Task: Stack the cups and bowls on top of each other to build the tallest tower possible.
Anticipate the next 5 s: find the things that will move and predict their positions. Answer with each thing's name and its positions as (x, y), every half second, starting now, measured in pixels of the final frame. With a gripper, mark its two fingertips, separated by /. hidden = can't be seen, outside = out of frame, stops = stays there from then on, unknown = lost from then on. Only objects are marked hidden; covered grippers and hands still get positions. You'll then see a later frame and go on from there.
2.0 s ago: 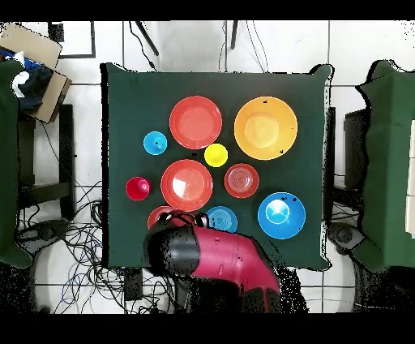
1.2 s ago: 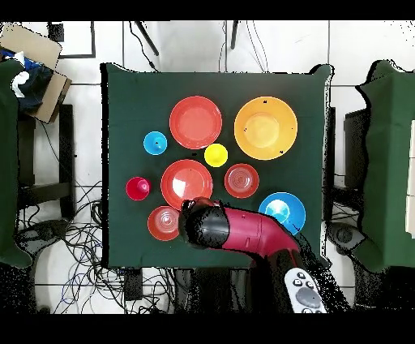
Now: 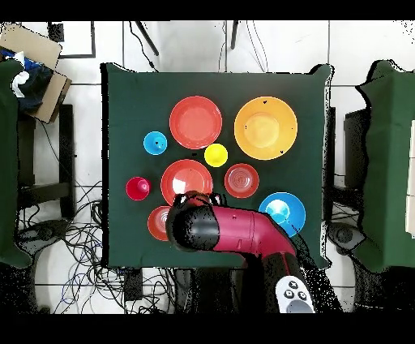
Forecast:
gripper: (193, 194)/(207, 194) (195, 192)/(210, 192) (194, 192)/(209, 192) (194, 192)/(208, 191) (197, 195)/(210, 194) (207, 200)/(220, 200) (210, 195)/(223, 194) (213, 186)/(226, 186) (214, 180)/(227, 179) (212, 174)/(226, 174) (209, 170)/(223, 169)

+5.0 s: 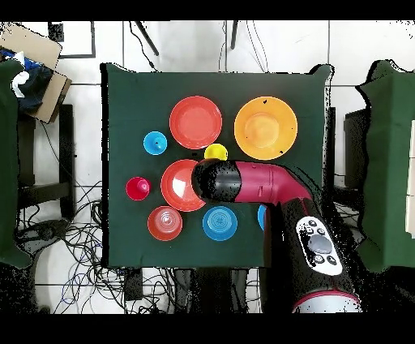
gripper: (209, 170)/(223, 169) (209, 167)/(222, 166) (208, 168)/(222, 168) (208, 173)/(221, 173) (210, 177)/(223, 176) (214, 178)/(227, 177) (222, 176)/(234, 176) (230, 177)/(242, 178) (231, 186)/(244, 186) (236, 201)/(248, 202) (243, 210)/(256, 211)

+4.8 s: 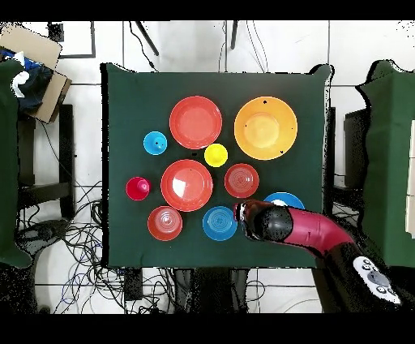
large blue bowl: (281, 215) (282, 215) (279, 214) (277, 214) (275, 215) (276, 216) (278, 216) (280, 215) (277, 217) (273, 222) (272, 225)
gripper: (241, 207)/(253, 208) (246, 212)/(258, 213) (245, 218)/(257, 219) (244, 223)/(256, 223) (243, 221)/(255, 221) (242, 218)/(254, 218) (243, 218)/(254, 218) (247, 217)/(259, 217) (249, 220)/(260, 219) (246, 223)/(256, 222) (247, 223)/(256, 222)

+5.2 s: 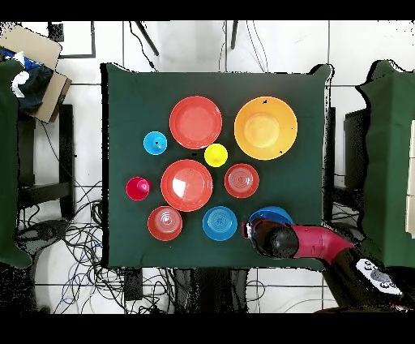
large blue bowl: (272, 225) (272, 225) (281, 215) (288, 215) (287, 214) (282, 210) (273, 203) (270, 201) (268, 199) (262, 194) (250, 193)
gripper: (247, 223)/(256, 223) (247, 223)/(256, 222) (255, 218)/(259, 218) (264, 214)/(264, 214) (263, 214)/(263, 214) (261, 211)/(261, 211) (250, 207)/(250, 207) (247, 205)/(247, 205) (249, 202)/(249, 202) (240, 197)/(240, 197) (225, 198)/(225, 198)

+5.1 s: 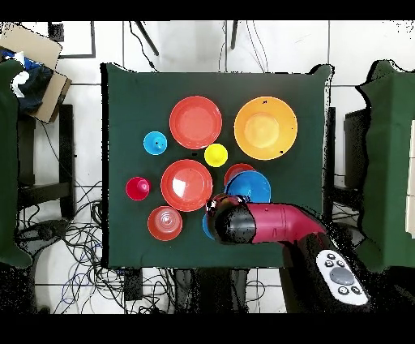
large blue bowl: (248, 193) (249, 201) (250, 208) (250, 208) (252, 204) (255, 199) (256, 198) (255, 196) (254, 193) (252, 186) (250, 180)
small red bowl: (242, 180) (244, 188) (247, 192) (247, 192) (246, 186) (244, 177) stops
gripper: (225, 199)/(225, 199) (225, 205)/(225, 205) (227, 209)/(227, 209) (227, 209)/(227, 209) (230, 205)/(230, 205) (233, 200)/(233, 200) (233, 200)/(233, 200) (232, 199)/(232, 199) (230, 194)/(230, 194) (229, 188)/(229, 188) (227, 183)/(227, 183)

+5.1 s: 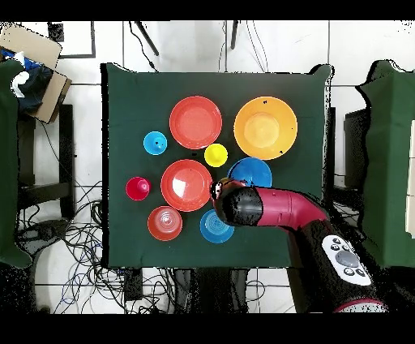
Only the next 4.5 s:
gripper: (227, 183)/(227, 183) (228, 181)/(228, 181) (223, 179)/(236, 179) (224, 178)/(237, 178) (223, 178)/(236, 177) (224, 176)/(237, 175) (223, 177)/(237, 176) (221, 170)/(235, 170) (220, 165)/(234, 165) (219, 165)/(233, 165)

